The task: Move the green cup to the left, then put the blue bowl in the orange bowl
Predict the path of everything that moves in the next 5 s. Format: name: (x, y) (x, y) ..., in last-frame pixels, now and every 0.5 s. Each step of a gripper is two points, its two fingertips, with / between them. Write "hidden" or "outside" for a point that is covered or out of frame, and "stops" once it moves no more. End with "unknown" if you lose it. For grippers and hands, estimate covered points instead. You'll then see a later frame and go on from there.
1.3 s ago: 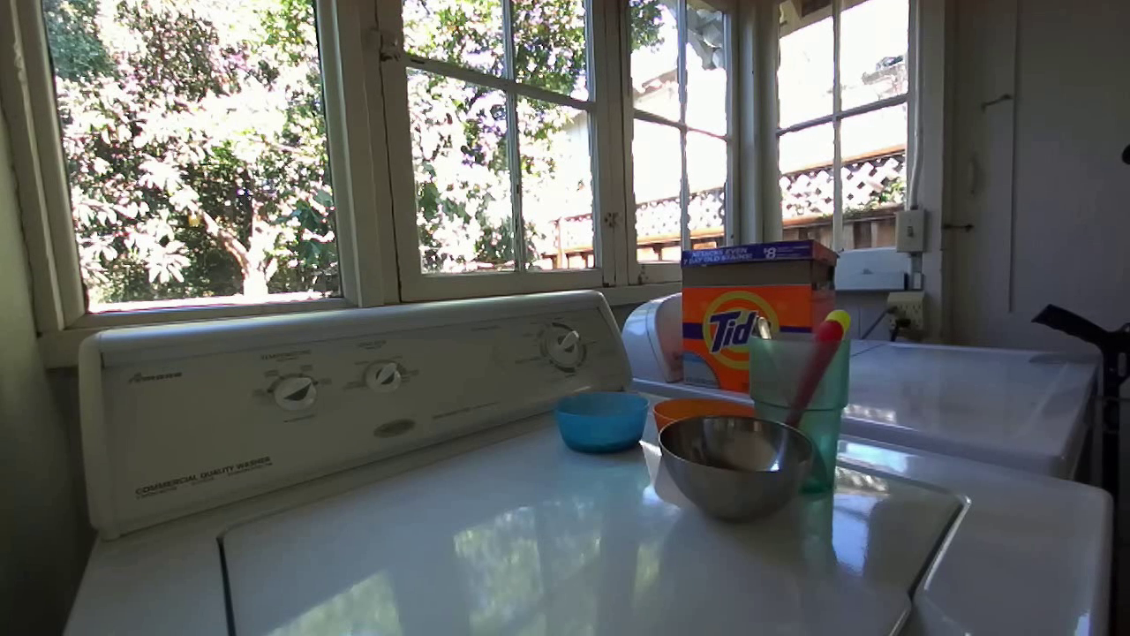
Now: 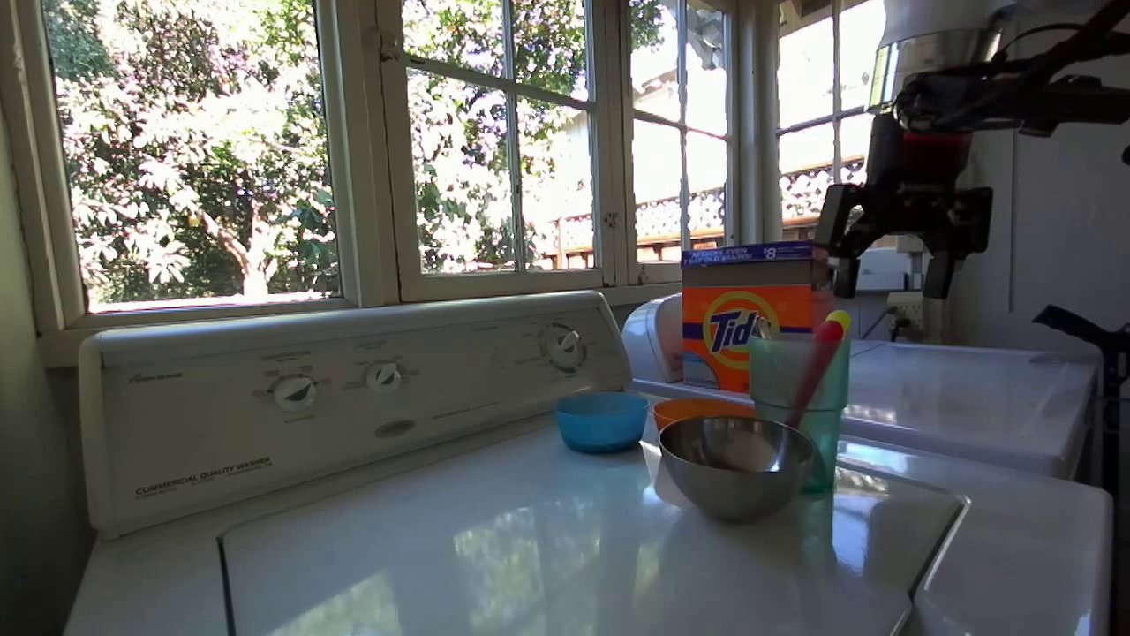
green cup with spoons: (796, 415) (796, 415) (796, 415) (796, 415) (796, 415) (796, 415) (800, 415) (813, 411) (828, 370) (843, 330) (814, 304)
gripper: (930, 299)/(847, 299) (880, 313)/(800, 313) (885, 298)/(820, 299) (895, 294)/(836, 297) (873, 293)/(829, 302) (845, 328)/(810, 333) (837, 359)/(816, 363) (825, 367)/(819, 369) (821, 363)/(817, 364) (853, 293)/(849, 295) (829, 244)/(826, 244)

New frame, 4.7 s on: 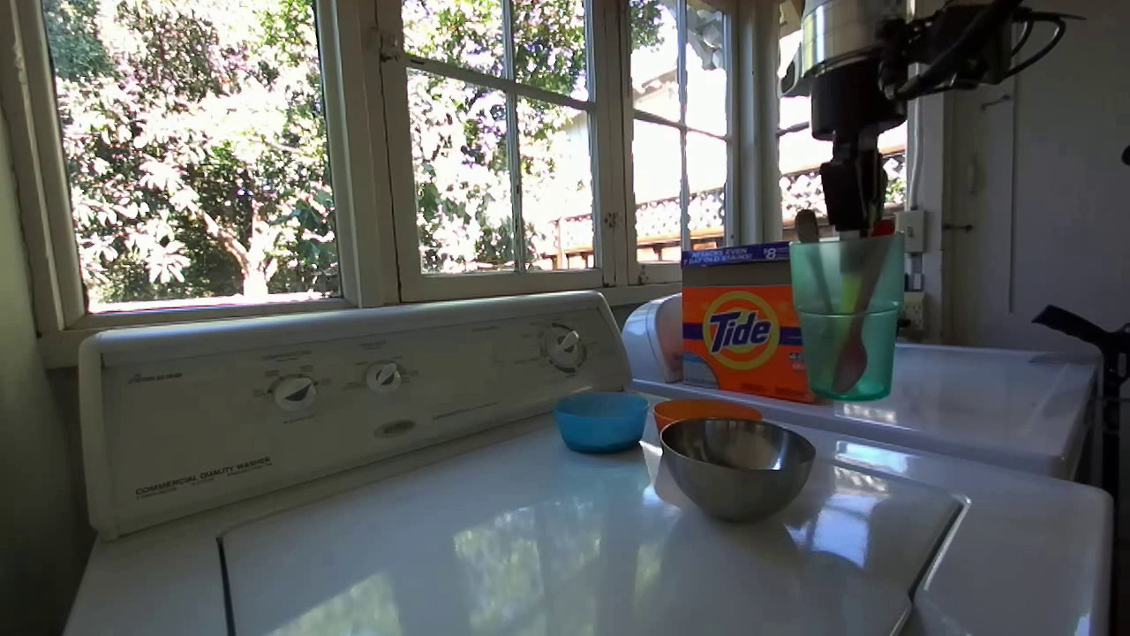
green cup with spoons: (847, 316) (797, 299) (747, 281) (673, 338) (573, 401) (484, 456) (458, 483) (451, 488) stops
gripper: (858, 273)/(855, 274) (801, 239)/(797, 238) (760, 240)/(756, 238) (724, 264)/(719, 263) (591, 341)/(584, 341) (517, 387)/(509, 389) (474, 403)/(466, 407) (466, 386)/(432, 396) (478, 293)/(419, 280) (561, 170)/(505, 144) (667, 171)/(620, 147)

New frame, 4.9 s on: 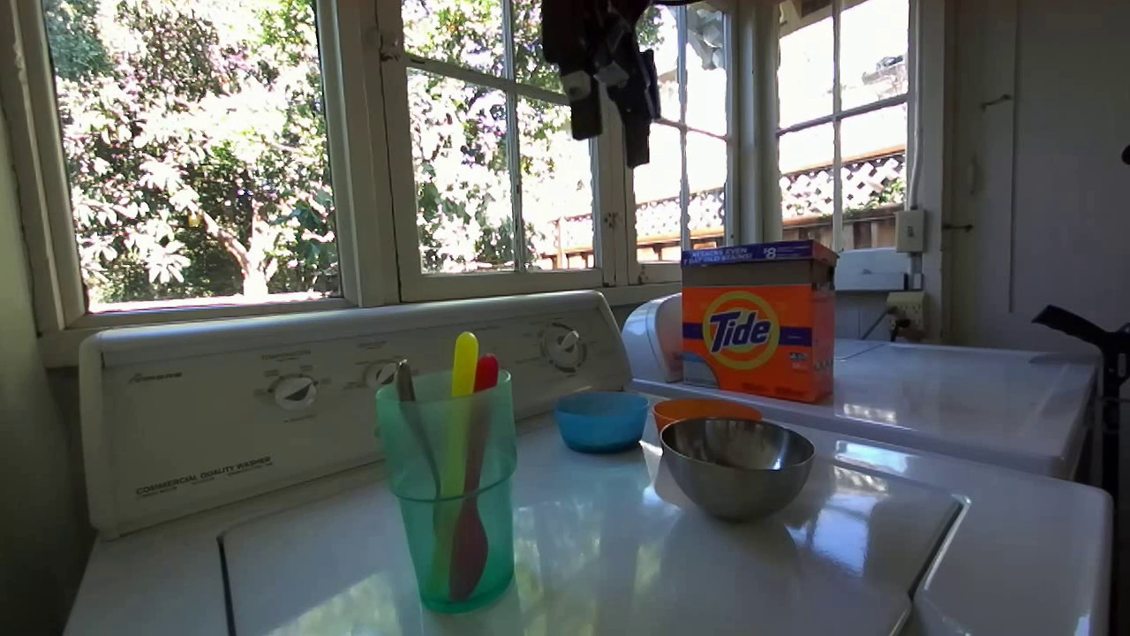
gripper: (640, 166)/(592, 139) (681, 173)/(634, 151) (753, 228)/(717, 224) (802, 285)/(801, 272) (758, 344)/(774, 341) (721, 344)/(732, 350) (654, 363)/(670, 379) (613, 384)/(624, 408) (591, 401)/(595, 421) (598, 420)/(598, 425) (600, 419)/(600, 420)

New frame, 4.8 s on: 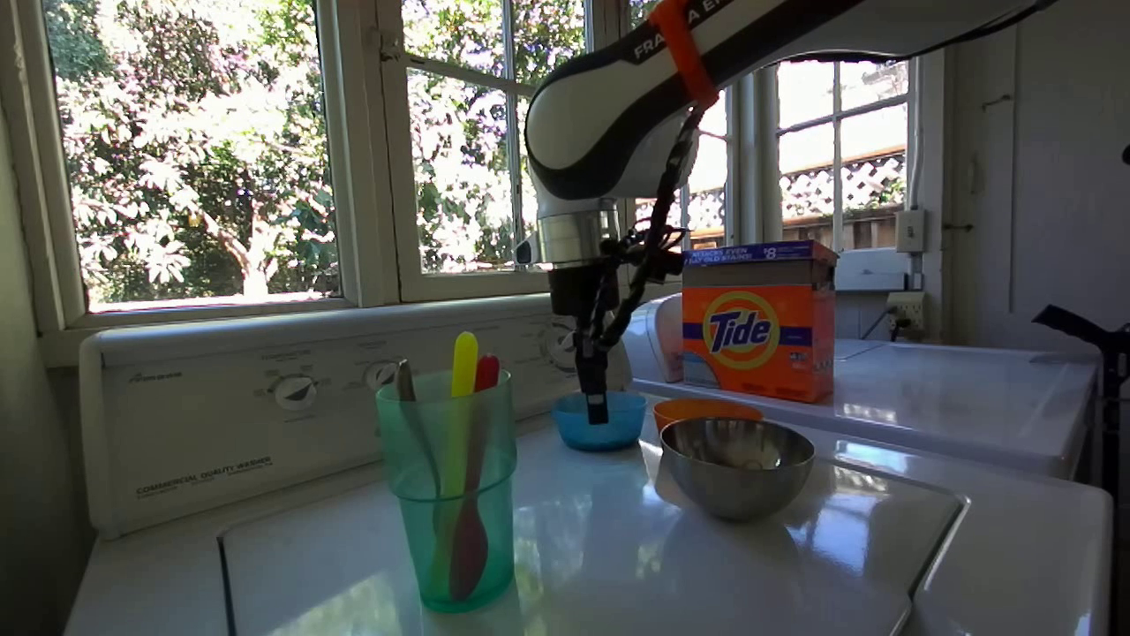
blue bowl: (599, 419) (600, 401) (602, 384) (625, 369) (682, 356) (734, 354) (734, 367) (710, 379) (683, 384) (689, 388) (701, 401)
gripper: (600, 422)/(600, 423) (595, 401)/(595, 402) (601, 381)/(601, 382) (617, 364)/(617, 365) (666, 349)/(666, 350) (731, 359)/(730, 361) (722, 361)/(721, 362) (690, 388)/(689, 390) (663, 388)/(662, 389) (674, 389)/(672, 390) (684, 406)/(684, 407)

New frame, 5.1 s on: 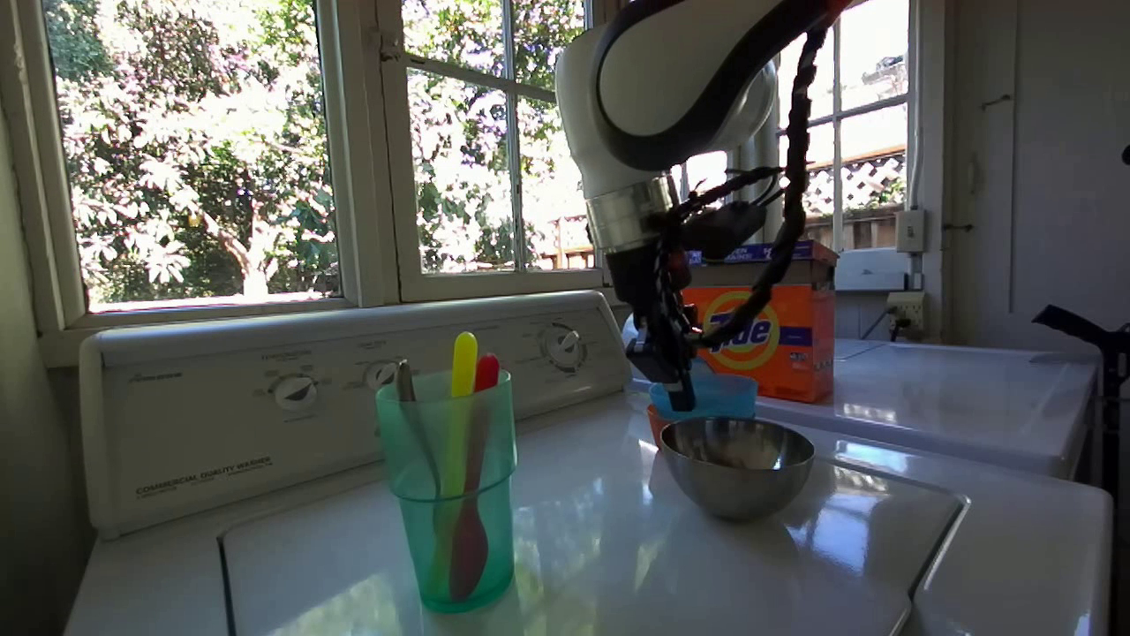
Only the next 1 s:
gripper: (685, 407)/(684, 409) (687, 387)/(675, 405) (679, 355)/(659, 391)

